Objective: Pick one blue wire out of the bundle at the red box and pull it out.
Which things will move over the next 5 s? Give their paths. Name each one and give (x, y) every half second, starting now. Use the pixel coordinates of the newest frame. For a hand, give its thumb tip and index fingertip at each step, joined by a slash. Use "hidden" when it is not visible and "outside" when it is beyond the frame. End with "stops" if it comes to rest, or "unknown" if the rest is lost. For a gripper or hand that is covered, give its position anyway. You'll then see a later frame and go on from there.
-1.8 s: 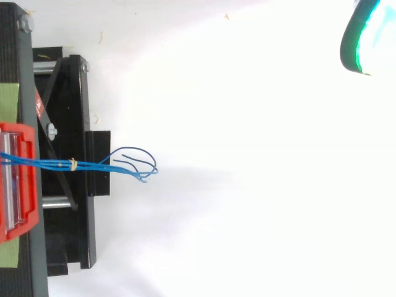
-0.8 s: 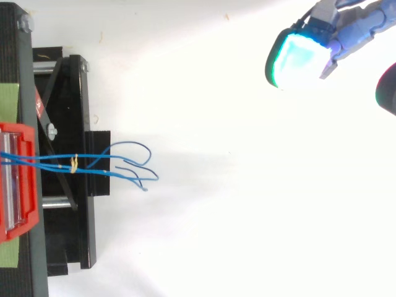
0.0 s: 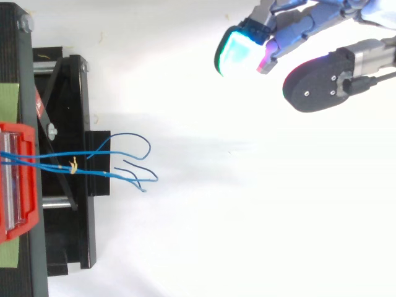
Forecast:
blue wire with large loop: (89, 153) (89, 153) (89, 153) (89, 153) (90, 157) (91, 162) (94, 165) (95, 169) (93, 173) (92, 183) (93, 191)
pair of blue wires: (84, 172) (84, 172) (84, 172) (84, 172) (84, 172) (84, 173) (84, 174) (84, 177) (84, 179) (83, 188) (83, 195)
robot hand with glowing fingertips: (285, 85)/(229, 72) (212, 94)/(173, 75) (174, 108)/(142, 88) (126, 136)/(103, 116) (111, 167)/(87, 139) (103, 191)/(81, 159) (104, 189)/(86, 166) (104, 189)/(86, 170) (98, 194)/(80, 175) (92, 196)/(74, 185) (88, 201)/(76, 193)

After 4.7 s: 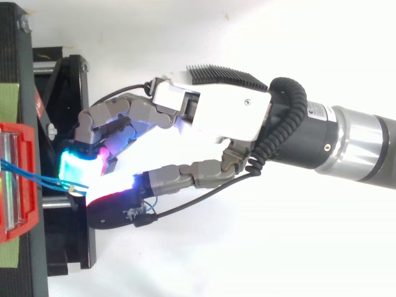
blue wire with large loop: (92, 188) (94, 193) (95, 195) (96, 194) (97, 197) (103, 195) (105, 194) (105, 195) (105, 197) (105, 198) (104, 202)
pair of blue wires: (82, 192) (83, 197) (83, 199) (84, 199) (85, 203) (88, 202) (89, 200) (89, 201) (88, 203) (88, 205) (87, 207)
robot hand with glowing fingertips: (90, 196)/(72, 189) (87, 205)/(79, 196) (87, 211)/(82, 199) (90, 213)/(87, 200) (93, 218)/(89, 203) (87, 210)/(92, 201) (88, 205)/(94, 199) (86, 204)/(96, 200) (85, 202)/(97, 201) (88, 210)/(99, 203) (100, 221)/(99, 203)

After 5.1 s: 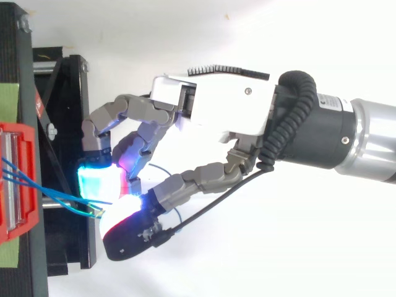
blue wire with large loop: (104, 202) (105, 203) (103, 203) (106, 202) (119, 196) (132, 179) stops
pair of blue wires: (87, 208) (85, 209) (83, 208) (81, 207) (79, 199) (76, 192) stops
robot hand with glowing fingertips: (103, 223)/(99, 204) (98, 220)/(101, 204) (96, 218)/(101, 205) (99, 215)/(106, 204) (127, 209)/(136, 198) (165, 191)/(172, 182) (166, 191)/(173, 182) (166, 191)/(174, 182) (166, 191)/(171, 181) stops

